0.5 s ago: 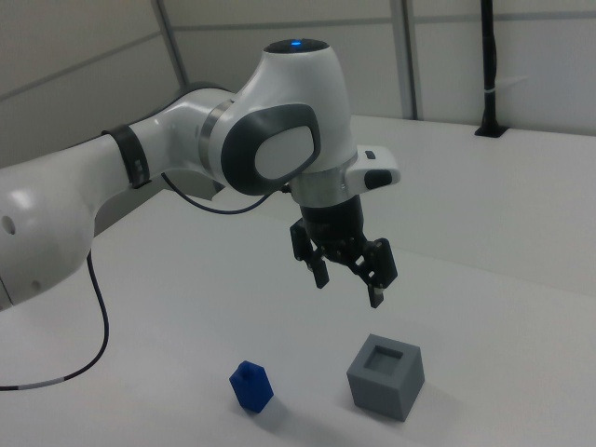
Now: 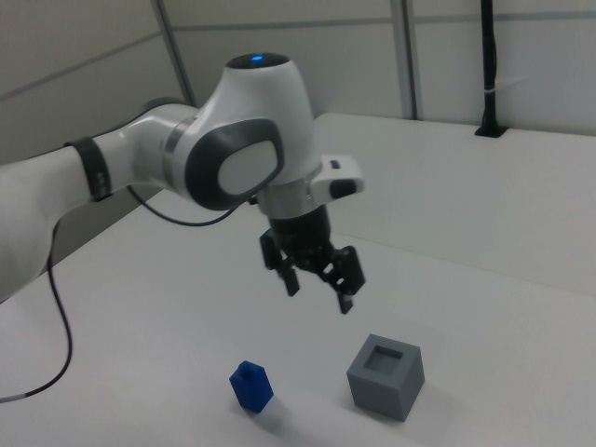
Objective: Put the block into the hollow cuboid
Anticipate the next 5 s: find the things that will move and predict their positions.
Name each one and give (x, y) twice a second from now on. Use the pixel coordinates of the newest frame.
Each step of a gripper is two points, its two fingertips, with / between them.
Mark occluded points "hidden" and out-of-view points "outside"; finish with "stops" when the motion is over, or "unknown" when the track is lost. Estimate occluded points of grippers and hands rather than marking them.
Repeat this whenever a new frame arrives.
blue block with knob: (251, 387) (251, 387) (251, 387) (251, 387) (265, 364) (295, 328) (359, 323) (365, 333) (372, 342) (372, 347) (364, 346)
gripper: (347, 309)/(298, 293) (272, 342)/(226, 332) (257, 368)/(212, 359) (272, 386)/(229, 379) (267, 386)/(243, 382) (309, 320)/(286, 316) (378, 334)/(351, 329) (393, 347)/(366, 341) (396, 350)/(361, 342) (395, 324)/(346, 314) (357, 294)/(305, 281)

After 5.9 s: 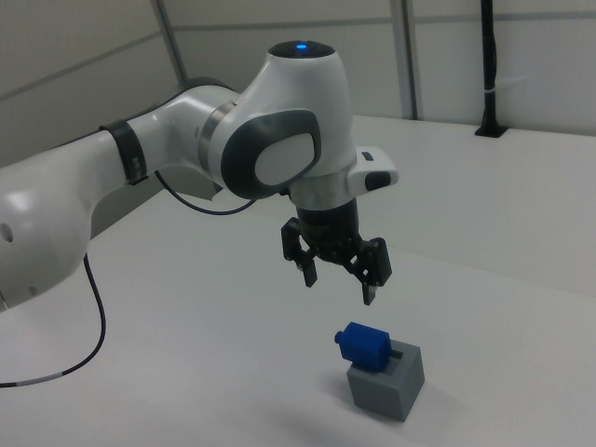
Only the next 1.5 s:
gripper: (368, 300)/(315, 284) (382, 309)/(328, 291) (395, 318)/(340, 298) (395, 319)/(341, 298)

